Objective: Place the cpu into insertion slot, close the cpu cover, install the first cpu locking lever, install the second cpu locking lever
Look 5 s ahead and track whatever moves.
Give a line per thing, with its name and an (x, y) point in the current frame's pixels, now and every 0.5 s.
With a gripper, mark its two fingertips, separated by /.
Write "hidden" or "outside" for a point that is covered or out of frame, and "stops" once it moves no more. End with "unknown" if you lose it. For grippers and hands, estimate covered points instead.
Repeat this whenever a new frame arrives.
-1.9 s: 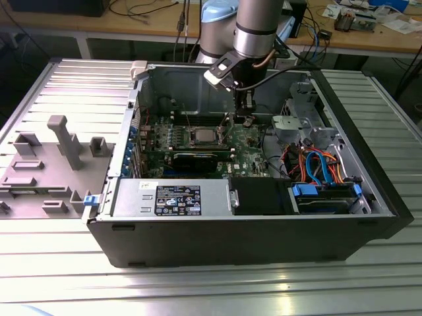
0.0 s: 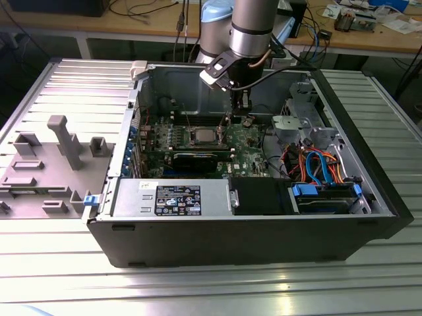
metal cpu socket cover: (224, 126) (224, 126) (223, 126) (222, 126) (222, 126) (210, 132) (205, 135) stops
gripper: (235, 122)/(235, 122) (233, 122)/(233, 122) (232, 122)/(232, 122) (232, 122)/(231, 122) (230, 122)/(230, 122) (225, 122)/(225, 122) (222, 123)/(222, 123) (216, 125)/(216, 125) (211, 127)/(211, 126) (204, 128)/(204, 128) (199, 129)/(199, 129)

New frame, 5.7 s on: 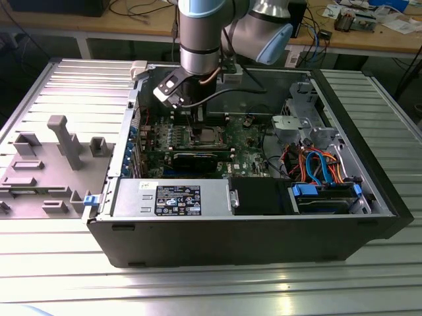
gripper: (197, 133)/(197, 132) (197, 135)/(197, 135) (197, 134)/(197, 133) (200, 133)/(200, 133) (207, 133)/(207, 133) (207, 133)/(207, 133) (207, 133)/(207, 133) (207, 133)/(207, 133) (208, 131)/(208, 130) (208, 128)/(208, 128) (208, 127)/(208, 127)

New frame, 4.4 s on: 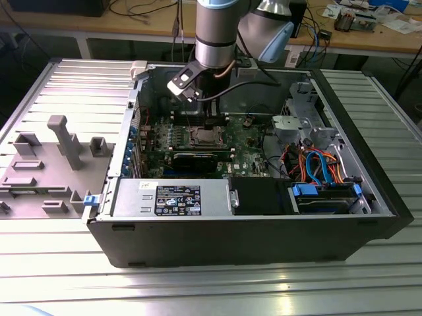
gripper: (208, 129)/(208, 128) (208, 127)/(208, 127) (208, 126)/(208, 126) (208, 125)/(208, 125) (208, 123)/(208, 123) (209, 120)/(209, 120) (209, 118)/(209, 117) stops

